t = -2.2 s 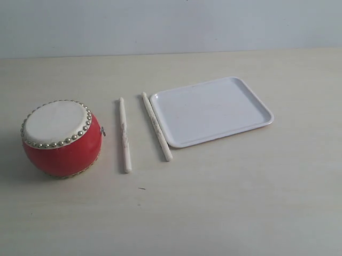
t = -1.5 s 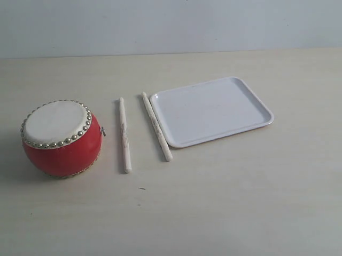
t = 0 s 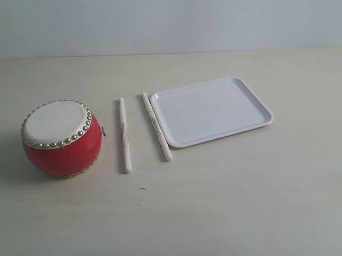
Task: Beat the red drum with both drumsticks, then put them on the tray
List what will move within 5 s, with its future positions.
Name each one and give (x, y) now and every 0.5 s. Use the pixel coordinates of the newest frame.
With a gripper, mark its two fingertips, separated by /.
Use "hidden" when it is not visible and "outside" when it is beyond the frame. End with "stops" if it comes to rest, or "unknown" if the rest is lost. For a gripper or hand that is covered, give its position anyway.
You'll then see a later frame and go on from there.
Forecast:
red drum: (61, 139) (61, 139) (61, 139) (61, 139) (61, 139) (61, 139) (61, 139) (61, 139) (61, 137) (64, 133) (59, 130)
robot's left gripper: outside (69, 63)/(69, 63) (69, 114)/(70, 114) (114, 117)/(114, 117) (120, 129)/(120, 129) (122, 125)/(122, 124) (129, 125)/(129, 125) (113, 128)/(128, 127) (112, 126)/(134, 124) (115, 123)/(135, 123) (107, 122)/(126, 123)

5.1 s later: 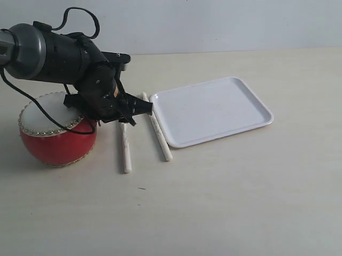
white drumstick: (125, 135) (125, 135) (125, 135) (125, 135) (125, 135) (127, 134) (129, 133) (134, 131) (138, 131) stops
robot's left gripper: (106, 121)/(126, 123) (109, 118)/(129, 120) (130, 109)/(150, 110) (134, 107)/(153, 110) (123, 128)/(126, 129) (124, 136)/(135, 142) (124, 142)/(135, 148) (132, 138)/(143, 144) (132, 115)/(155, 119) (130, 128)/(153, 131) (121, 128)/(145, 128)

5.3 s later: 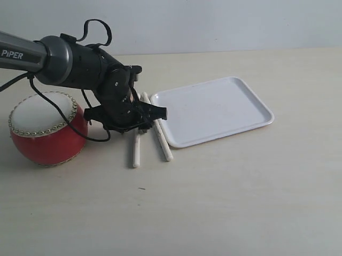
white drumstick: (137, 131) (139, 130) (139, 129) (133, 102) (119, 56) (99, 48) (73, 73) (61, 107) (60, 137) (60, 134) (51, 132)
white drumstick: (158, 127) (150, 127) stops
white tray: (212, 111) (219, 111) (227, 111) stops
robot's left gripper: (121, 129)/(144, 128) (132, 130)/(146, 130) (136, 130)/(144, 130) (133, 90)/(142, 91) (109, 43)/(119, 45) (99, 18)/(112, 21) (66, 60)/(78, 63) (58, 117)/(69, 120) (62, 129)/(72, 133) (65, 124)/(76, 127) (48, 124)/(59, 126)
robot's right gripper: outside outside outside outside outside outside outside outside outside (286, 38)/(286, 38) (172, 97)/(172, 97)

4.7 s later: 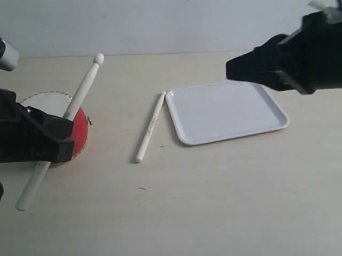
white drumstick: (60, 132) (45, 132) (44, 137) (44, 137) (44, 137) (44, 137) (44, 137) (44, 136) (36, 128) (18, 109) (5, 73)
white drumstick: (151, 127) (151, 127) (151, 127) (151, 127) (152, 127) (156, 126) (156, 128) (139, 123) (118, 107) (116, 96) (112, 99)
robot's left gripper: (61, 126)/(72, 129) (46, 126)/(57, 128) (45, 130)/(56, 133) (45, 130)/(56, 133) (45, 130)/(56, 133) (45, 130)/(56, 133) (45, 130)/(56, 133) (45, 130)/(56, 133) (42, 125)/(53, 128) (13, 107)/(25, 112) outside
robot's right gripper: (226, 71)/(226, 71) (145, 104)/(145, 103) (138, 111)/(138, 111) (135, 116)/(158, 116) (140, 129)/(159, 129) (148, 126)/(163, 125) (153, 128)/(160, 127) (136, 126)/(143, 124) (89, 104)/(96, 99) (108, 90)/(115, 84) (100, 112)/(107, 106)

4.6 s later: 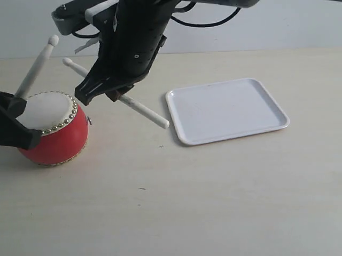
white drumstick: (14, 106) (2, 65) (0, 89) (2, 108) (1, 117) (0, 121) (2, 128) (4, 135) (1, 99) (0, 80) (1, 120)
white drumstick: (116, 93) (111, 100) (123, 101) (128, 98) (123, 100) (119, 102) (109, 78) (99, 55) (113, 95) (120, 111) (118, 91)
robot's left gripper: (11, 103)/(23, 108) outside outside outside outside outside outside outside outside outside outside
robot's right gripper: (109, 96)/(116, 90) (102, 111)/(108, 104) (120, 108)/(125, 100) (124, 104)/(128, 96) (125, 112)/(129, 104) (117, 108)/(120, 100) (113, 120)/(116, 112) (100, 72)/(104, 63) (111, 100)/(115, 91) (121, 128)/(124, 120) (115, 85)/(119, 76)

